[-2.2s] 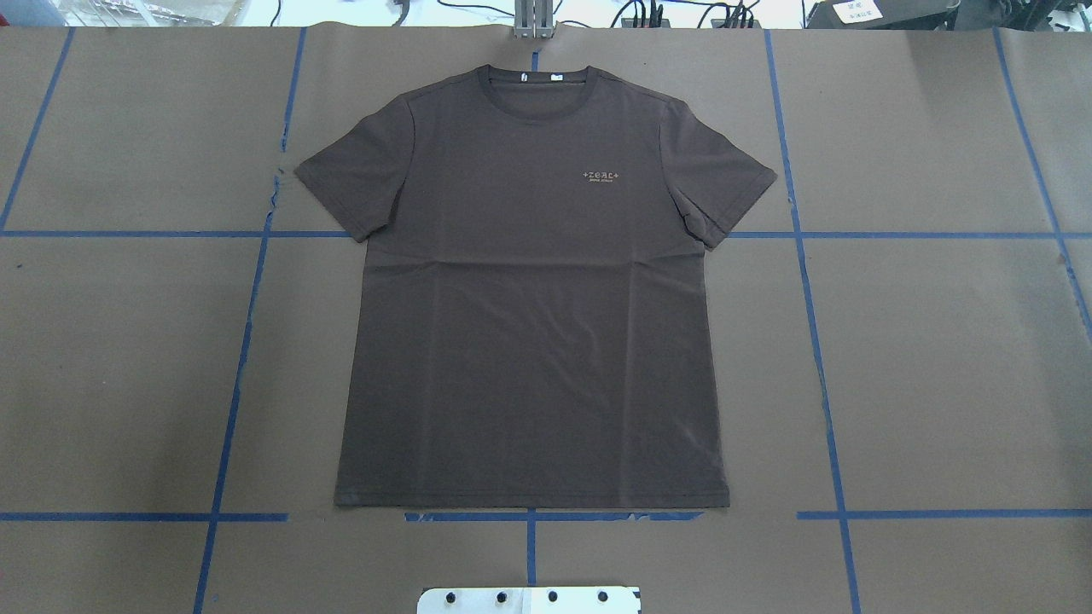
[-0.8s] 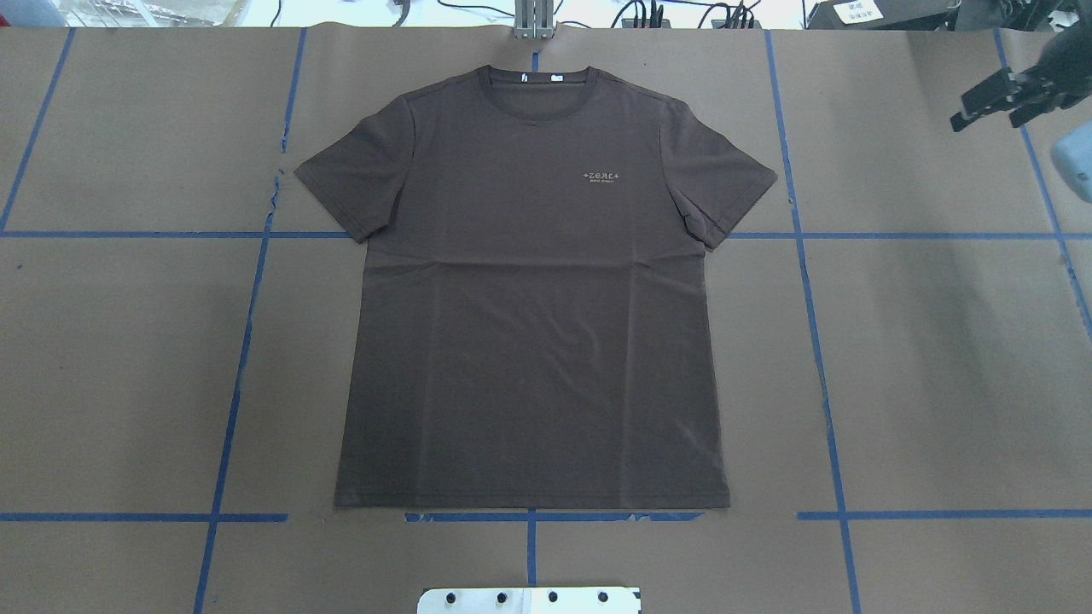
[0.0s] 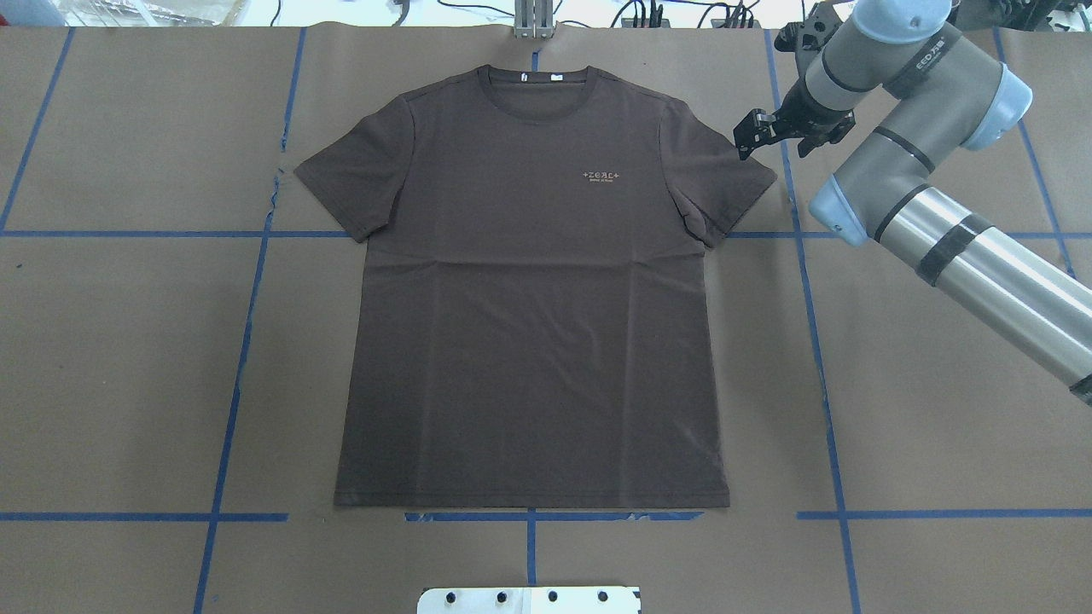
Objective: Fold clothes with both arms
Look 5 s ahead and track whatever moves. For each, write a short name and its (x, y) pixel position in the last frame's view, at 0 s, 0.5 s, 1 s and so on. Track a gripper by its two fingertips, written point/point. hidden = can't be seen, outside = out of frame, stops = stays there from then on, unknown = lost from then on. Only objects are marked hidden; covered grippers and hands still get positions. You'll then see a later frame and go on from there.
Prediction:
robot's left gripper: outside outside outside outside outside outside outside outside outside (86, 104)/(151, 105) (220, 171)/(278, 162)
robot's right gripper: (744, 156)/(798, 154) (742, 172)/(796, 168) (742, 175)/(795, 172) (741, 177)/(788, 174) (752, 179)/(770, 178) (741, 163)/(742, 163) (662, 129)/(663, 129) (590, 168)/(593, 167) (573, 169)/(611, 162) (651, 157)/(712, 157) (788, 164)/(854, 162)

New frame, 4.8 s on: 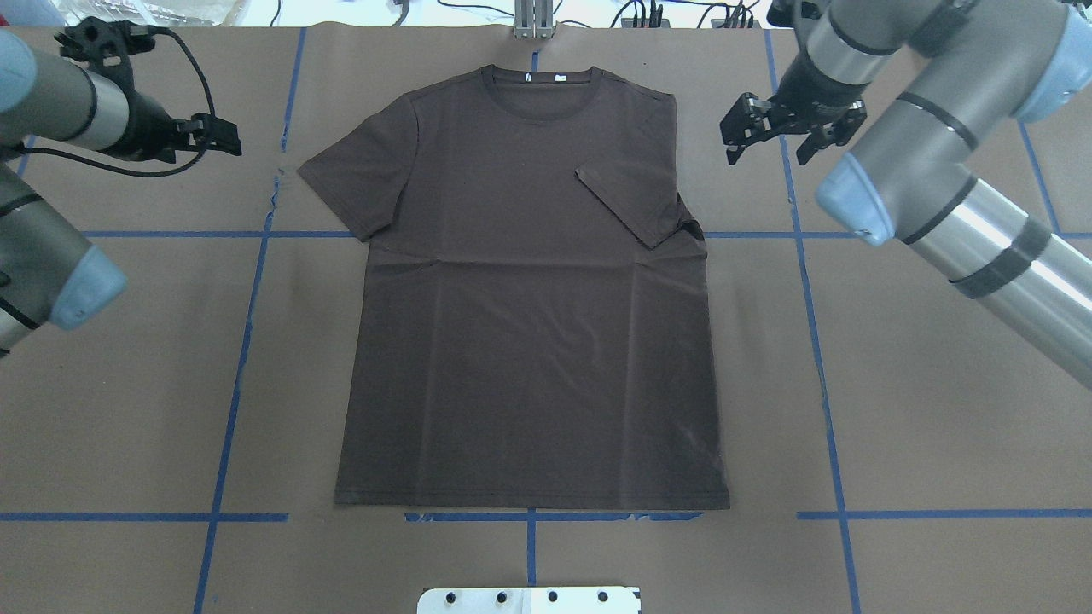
robot's left gripper: (173, 153)/(234, 147) (259, 177)/(314, 166) (281, 174)/(334, 165) (291, 169)/(331, 163) (308, 165)/(326, 162) (335, 154)/(336, 153) (411, 133)/(412, 133) (469, 165)/(470, 165) (474, 169)/(499, 162) (470, 178)/(529, 162) (391, 158)/(450, 151)
robot's right gripper: (731, 161)/(795, 161) (827, 173)/(894, 168) (833, 172)/(900, 167) (832, 172)/(899, 168) (832, 174)/(899, 169) (835, 177)/(902, 172) (838, 179)/(905, 174) (841, 181)/(909, 177) (839, 180)/(906, 176) (833, 176)/(901, 175) (817, 205)/(889, 209)

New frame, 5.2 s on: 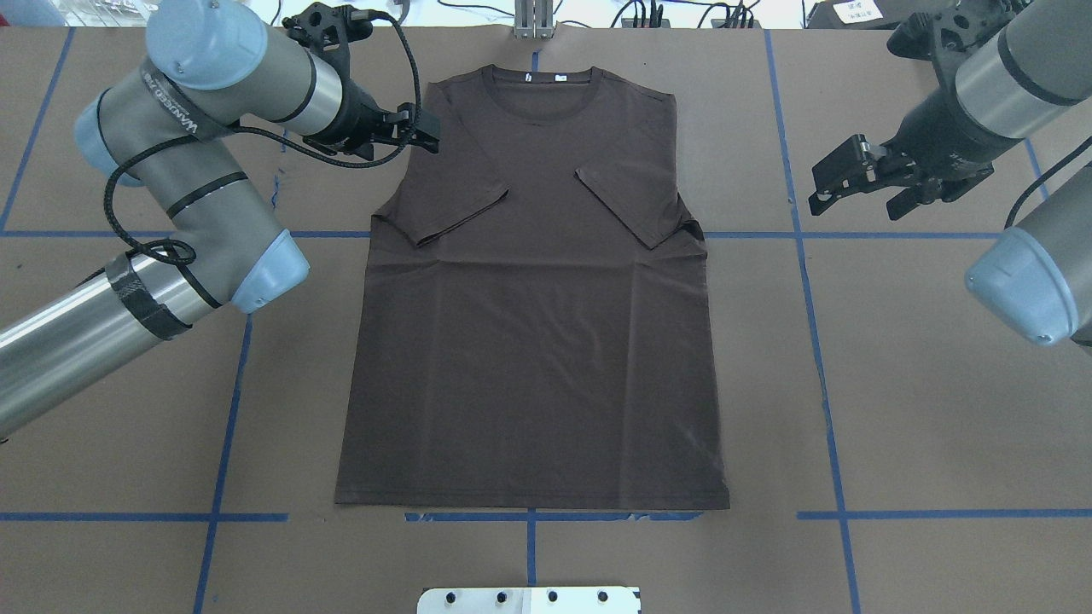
robot's left gripper: (372, 153)/(431, 147) (309, 171)/(371, 166) (277, 180)/(344, 180) (272, 186)/(340, 187) (272, 188)/(339, 189) (271, 186)/(339, 186) (269, 182)/(337, 182) (269, 181)/(337, 182) (276, 239)/(344, 234) (307, 392)/(374, 370) (317, 475)/(381, 446)
robot's right gripper: (814, 210)/(886, 214) (829, 264)/(901, 265) (765, 370)/(834, 379) (708, 467)/(776, 476) (697, 502)/(764, 510) (698, 505)/(762, 512) (714, 509)/(740, 512) (724, 510)/(725, 510) (723, 503)/(724, 503) (723, 492)/(724, 493) (721, 484)/(722, 484)

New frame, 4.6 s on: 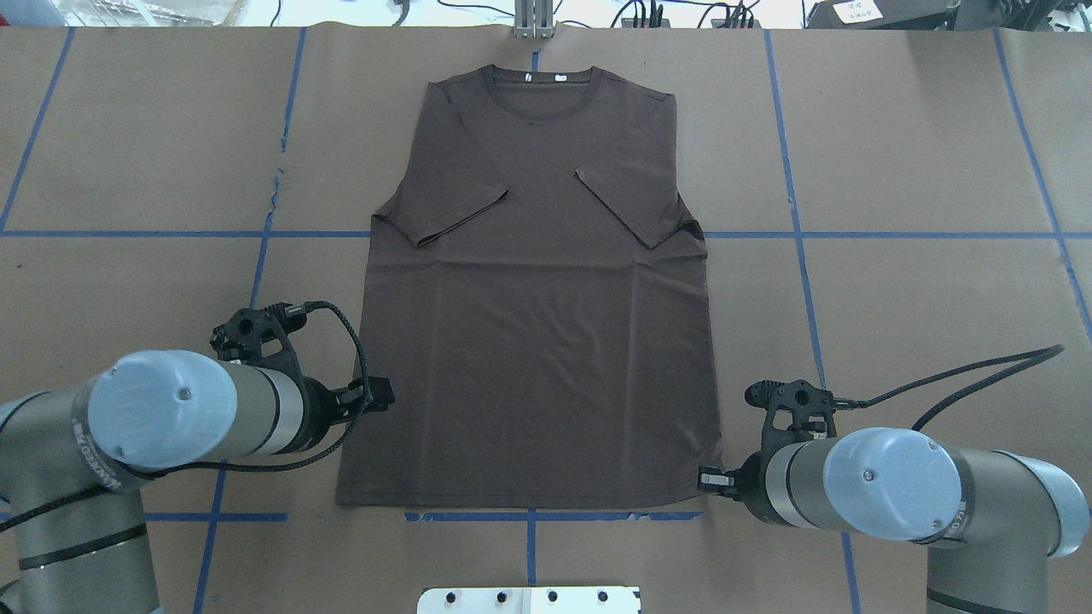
dark brown T-shirt: (534, 295) (534, 295) (534, 295) (534, 295) (534, 295) (534, 295) (534, 295) (534, 295) (532, 296) (533, 299) (542, 318)
robot's left gripper: (313, 427)/(379, 402) (318, 487)/(380, 458) (319, 495)/(375, 469) (328, 491)/(364, 474) (341, 486)/(352, 481) (325, 494)/(359, 478) (305, 505)/(367, 475) (312, 504)/(363, 479) (334, 496)/(349, 488) (349, 495)/(350, 494) (365, 499)/(366, 498)
robot's right gripper: (723, 489)/(723, 489) (721, 483)/(722, 483) (720, 480)/(721, 480) (720, 478)/(722, 478) (722, 477)/(722, 477) (722, 475)/(723, 476) (722, 474)/(723, 475) (723, 473)/(724, 473) (726, 470)/(727, 470) (730, 467)/(731, 467) (760, 491)/(761, 491)

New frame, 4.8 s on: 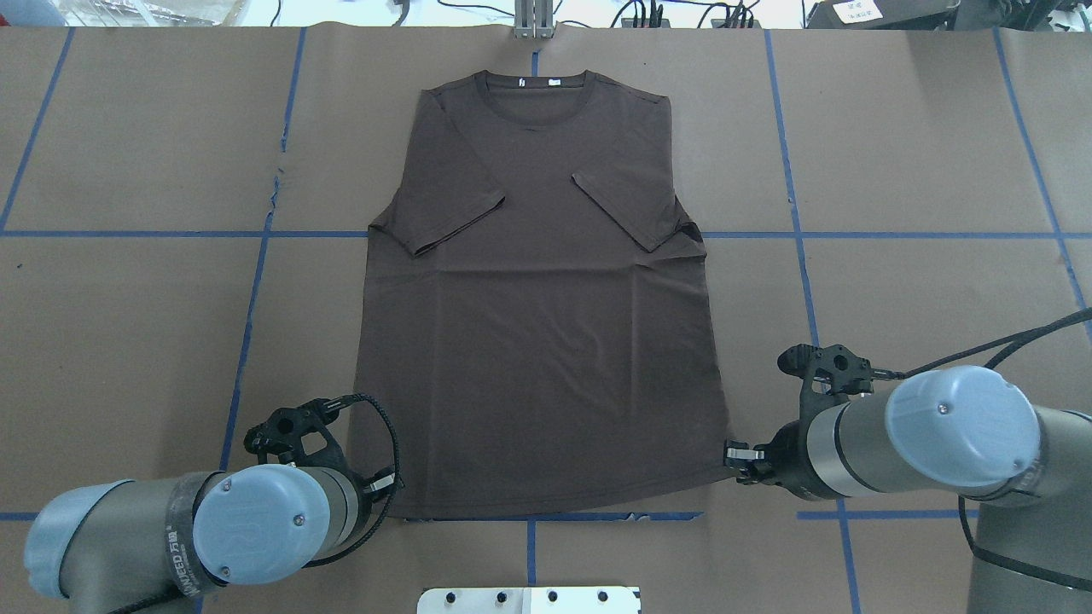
dark brown T-shirt: (536, 302) (551, 338) (564, 367) (558, 331) (551, 307) (547, 289) (549, 273) (548, 262) stops
robot's left gripper: (359, 496)/(361, 495) (361, 517)/(363, 517) (348, 603)/(350, 603) (349, 492)/(351, 491) (329, 359)/(330, 358) (356, 260)/(357, 260) (368, 192)/(369, 192) (372, 171)/(373, 171) (372, 170)/(373, 170) (377, 167)/(379, 166) (358, 168)/(402, 160)
robot's right gripper: (740, 474)/(741, 475) (786, 524)/(787, 524) (798, 557)/(800, 557) (788, 440)/(789, 440) (765, 307)/(766, 308) (730, 227)/(730, 227) (718, 174)/(718, 174) (713, 157)/(714, 157) (715, 157)/(716, 157) (710, 158)/(711, 158) (695, 154)/(734, 169)

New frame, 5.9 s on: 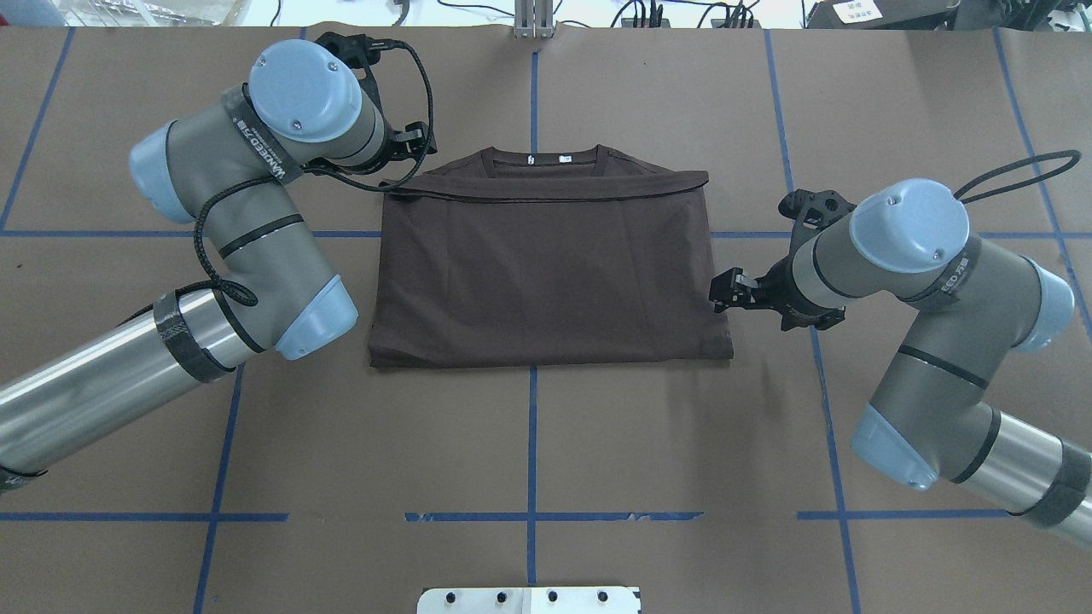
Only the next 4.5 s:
dark brown T-shirt: (548, 263) (548, 263) (548, 263) (549, 264) (593, 311) (619, 363) (643, 415) (657, 443) stops
robot's left gripper: (349, 166)/(413, 155) (347, 167)/(411, 156) (346, 167)/(411, 156) (347, 166)/(411, 155) (347, 165)/(412, 153) (346, 165)/(412, 154) (368, 212)/(434, 202) (413, 358)/(474, 340) (425, 418)/(475, 398) (444, 415)/(457, 410)
robot's right gripper: (719, 306)/(780, 322) (693, 322)/(751, 335) (693, 324)/(735, 333) (715, 338)/(717, 339) (748, 414)/(749, 415) (771, 585)/(772, 585) (751, 612)/outside (724, 457)/(794, 483) (718, 402)/(786, 433) (720, 393)/(788, 426)

